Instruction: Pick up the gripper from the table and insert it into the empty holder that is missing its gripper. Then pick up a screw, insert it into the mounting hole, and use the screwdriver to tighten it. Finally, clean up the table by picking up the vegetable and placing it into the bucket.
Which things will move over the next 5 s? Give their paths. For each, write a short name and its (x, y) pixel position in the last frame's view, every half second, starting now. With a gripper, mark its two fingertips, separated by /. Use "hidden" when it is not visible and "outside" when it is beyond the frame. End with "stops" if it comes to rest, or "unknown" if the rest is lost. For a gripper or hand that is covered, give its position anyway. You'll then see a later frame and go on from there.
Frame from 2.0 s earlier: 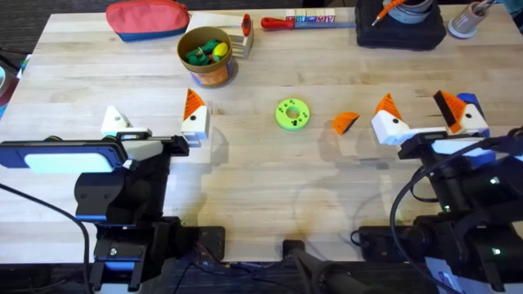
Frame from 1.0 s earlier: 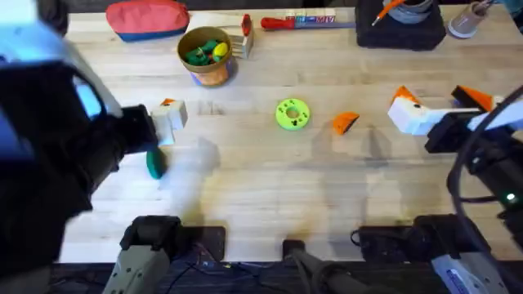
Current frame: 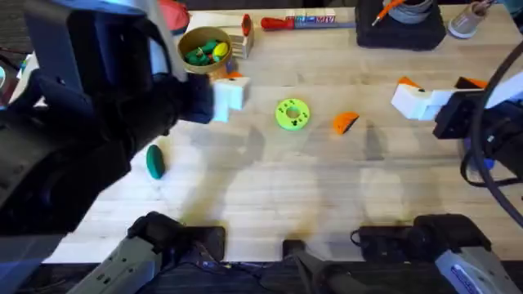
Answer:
left gripper: (159, 77)/(235, 72) (205, 51)/(280, 63) (221, 57)/(294, 81) (216, 84)/(289, 118) (215, 103)/(286, 144) (221, 109)/(287, 152) (221, 109)/(287, 152) (223, 110)/(288, 153) (229, 116)/(291, 157) (235, 121)/(295, 161) (236, 123)/(296, 162)
right gripper: (404, 78)/(461, 78) (392, 113)/(447, 114) (387, 137)/(441, 140) (387, 154)/(439, 157) (387, 164)/(438, 167) (387, 158)/(438, 161) (388, 130)/(439, 131) (384, 109)/(433, 108) (363, 119)/(395, 112) (342, 129)/(357, 116) (329, 115)/(337, 108)

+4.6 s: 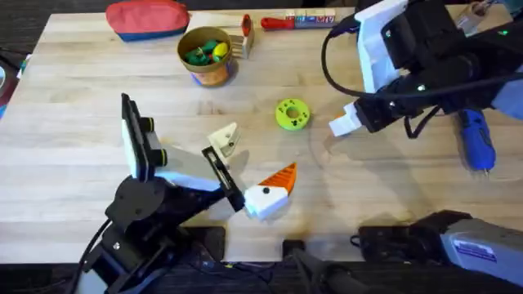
orange gripper fingertip: hidden hidden (311, 91) (291, 106) (266, 126) (251, 136) (244, 134) (239, 134) (242, 137) stops
left gripper: (236, 123)/(296, 162) (236, 123)/(296, 162) (236, 123)/(296, 162) (236, 123)/(296, 161) (235, 123)/(295, 160) (235, 123)/(296, 160) (232, 122)/(293, 157) (235, 121)/(290, 152) (253, 125)/(294, 157) (265, 127)/(296, 160) (265, 127)/(296, 160)
right gripper: (337, 131)/(350, 117) (327, 111)/(334, 106) (316, 92)/(319, 95) (298, 101)/(300, 107) (278, 117)/(281, 125) (264, 125)/(267, 134) (250, 121)/(255, 132) (241, 115)/(248, 129) (248, 103)/(259, 120) (251, 104)/(265, 121) (249, 118)/(263, 129)

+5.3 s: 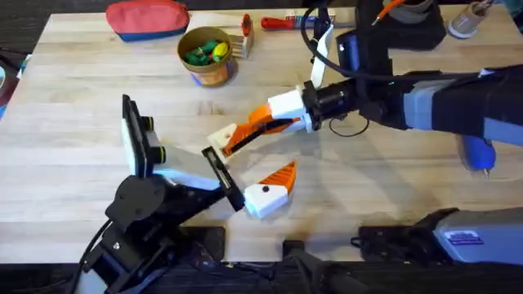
small black screw: hidden hidden hidden hidden hidden (295, 123) hidden hidden hidden hidden (252, 105)
right gripper: (249, 122)/(260, 129) (246, 124)/(255, 132) (243, 126)/(250, 133) (249, 118)/(259, 127) (270, 99)/(285, 110) (287, 93)/(306, 101) (289, 128)/(302, 118) (292, 128)/(297, 122) (288, 120)/(291, 117) (264, 109)/(267, 107) (242, 112)/(246, 110)

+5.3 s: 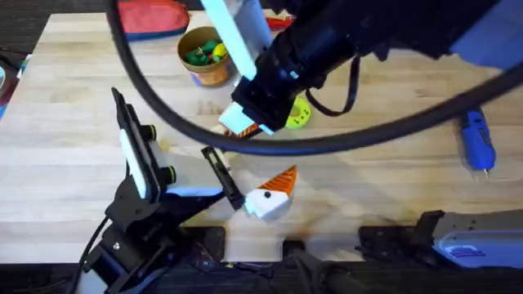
orange gripper fingertip: (243, 133) (243, 133) hidden hidden (245, 135) (250, 141) (253, 145) (257, 149) stops
small black screw: hidden hidden hidden hidden (229, 134) (233, 141) (236, 146) (239, 151) stops
left gripper: (266, 126)/(296, 165) (266, 126)/(296, 165) (266, 126)/(296, 165) (266, 127)/(296, 166) (268, 128)/(296, 165) (273, 135)/(290, 157) (276, 139)/(287, 153) (279, 143)/(283, 148) stops
right gripper: (231, 127)/(235, 125) (227, 132)/(231, 130) (222, 139)/(232, 127) (225, 137)/(240, 115) (269, 104)/(286, 81) (337, 100)/(373, 75) (378, 89)/(419, 80) (419, 79)/(465, 85) (441, 101)/(485, 104) (444, 120)/(486, 119) (443, 121)/(483, 120)

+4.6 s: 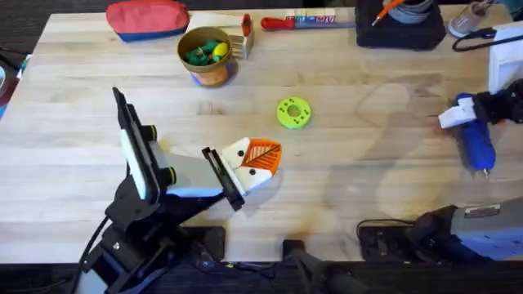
blue electric screwdriver: (475, 133) (475, 133) (468, 131) (463, 121) (464, 75) (403, 47) (310, 37) (264, 54) (254, 60) (244, 65) (235, 70)
right gripper: (444, 123)/(485, 121) (443, 120)/(482, 120) (446, 115)/(478, 121) (450, 101)/(475, 111) (458, 50)/(481, 60) (396, 22)/(417, 24) (295, 14)/(318, 4) (243, 27)/(271, 8) (232, 39)/(256, 22) (222, 51)/(241, 36) (213, 61)/(229, 48)

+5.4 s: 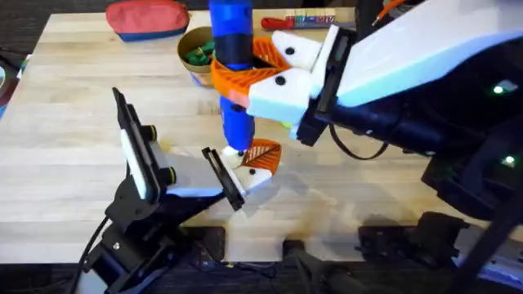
orange gripper fingertip: (258, 150) (258, 150) (258, 150) (258, 150) (249, 140) (203, 124) hidden (120, 162) (122, 171) (131, 162) (138, 154)
small black screw: (240, 153) (240, 153) (240, 153) (240, 152) (233, 140) (184, 124) hidden hidden hidden hidden hidden
blue electric screwdriver: (235, 70) (283, 33) (340, 37) (351, 85) stops
green toy cucumber: hidden hidden hidden hidden hidden (155, 162) (155, 162) (155, 162) (155, 162) (150, 155) (146, 149)
left gripper: (279, 144)/(281, 145) (279, 144)/(281, 145) (279, 144)/(281, 145) (279, 143)/(282, 146) (272, 134)/(290, 158) (223, 115)/(265, 133) (199, 117)/(255, 127) (143, 152)/(187, 129) (133, 171)/(170, 144) (137, 163)/(163, 147) (140, 156)/(158, 148)
right gripper: (212, 63)/(229, 49) (264, 13)/(284, 0) (340, 49)/(347, 30) (345, 100)/(350, 74) (341, 111)/(362, 62) (333, 79)/(375, 29) (330, 72)/(377, 20) stops

